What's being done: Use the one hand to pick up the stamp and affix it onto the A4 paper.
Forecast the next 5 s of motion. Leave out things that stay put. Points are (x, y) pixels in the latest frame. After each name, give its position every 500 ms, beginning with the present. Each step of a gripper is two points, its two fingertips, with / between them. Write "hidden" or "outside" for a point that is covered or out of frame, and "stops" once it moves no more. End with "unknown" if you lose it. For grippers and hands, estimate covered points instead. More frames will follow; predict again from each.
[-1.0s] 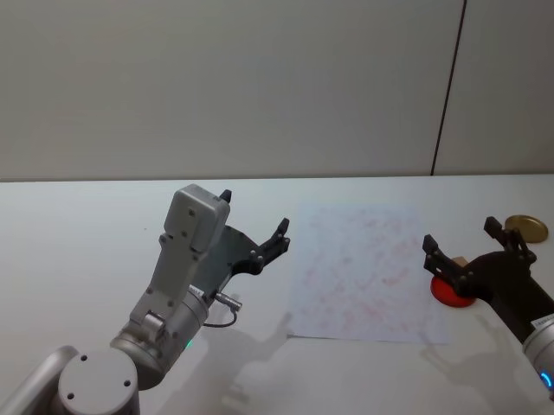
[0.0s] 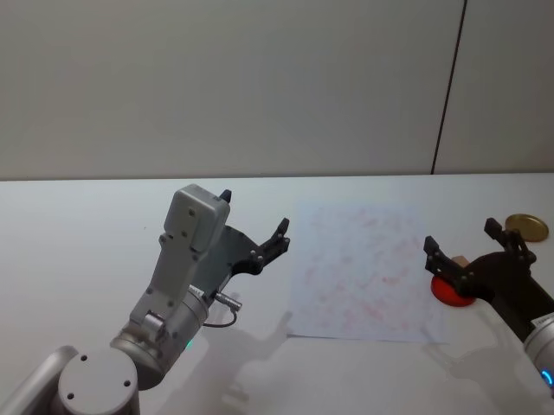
wooden stamp: (464, 274) (464, 274) (464, 274) (464, 274) (464, 274) (464, 274) (464, 272) (448, 255) (406, 247) (367, 256) (354, 266)
robot's right gripper: (426, 245)/(482, 226) (437, 254)/(491, 236) (445, 266)/(497, 252) (443, 274)/(494, 262) (442, 277)/(492, 266) (447, 279)/(481, 272) (458, 277)/(470, 275) (448, 260)/(460, 257) (401, 250)/(412, 246) (360, 264)/(370, 260) (348, 273)/(358, 268)

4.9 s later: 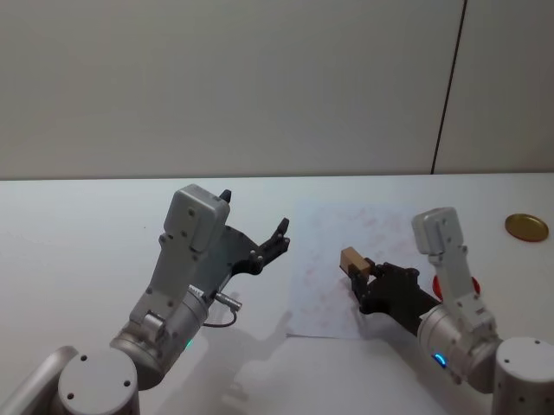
wooden stamp: (355, 265) (350, 272) (347, 276) (349, 277) (370, 243) (399, 223) (435, 239) (470, 255) (470, 271) (468, 271) (465, 281)
robot's right gripper: (349, 271)/(359, 267) (344, 279)/(354, 273) (344, 285)/(353, 280) (346, 287)/(356, 282) (357, 250)/(367, 245) (401, 221)/(412, 217) (442, 237)/(454, 233) (464, 263)/(475, 259) (464, 279)/(475, 275) (462, 279)/(473, 275) (457, 285)/(473, 280)

